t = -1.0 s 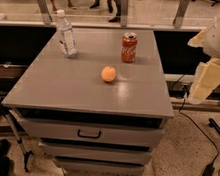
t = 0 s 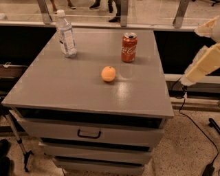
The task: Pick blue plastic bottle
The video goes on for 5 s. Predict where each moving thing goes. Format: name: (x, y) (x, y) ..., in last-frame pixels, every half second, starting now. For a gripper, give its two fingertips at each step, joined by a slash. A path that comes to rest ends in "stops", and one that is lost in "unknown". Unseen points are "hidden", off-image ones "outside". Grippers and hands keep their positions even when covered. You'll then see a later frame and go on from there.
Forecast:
robot gripper: (185, 82)/(196, 31) (175, 61)/(197, 20) (161, 45)/(188, 12) (149, 36)/(174, 8) (144, 36)/(166, 10) (126, 32)/(145, 12) (112, 31)/(128, 14) (100, 32)/(114, 16) (89, 32)/(100, 17) (79, 35)/(90, 20) (76, 36)/(86, 21)

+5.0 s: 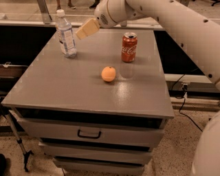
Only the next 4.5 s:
clear plastic bottle with blue label: (66, 35) (66, 35) (66, 35) (66, 35) (66, 35) (66, 35) (65, 35) (64, 36) (65, 35) (66, 23)
robot gripper: (76, 36)/(86, 21) (72, 37)/(82, 22) (68, 37)/(77, 23) (63, 39)/(72, 25) (59, 40)/(67, 26) (55, 39)/(63, 26) (52, 38)/(60, 27) (50, 37)/(57, 29) (50, 35)/(56, 29) (51, 21)/(56, 15)

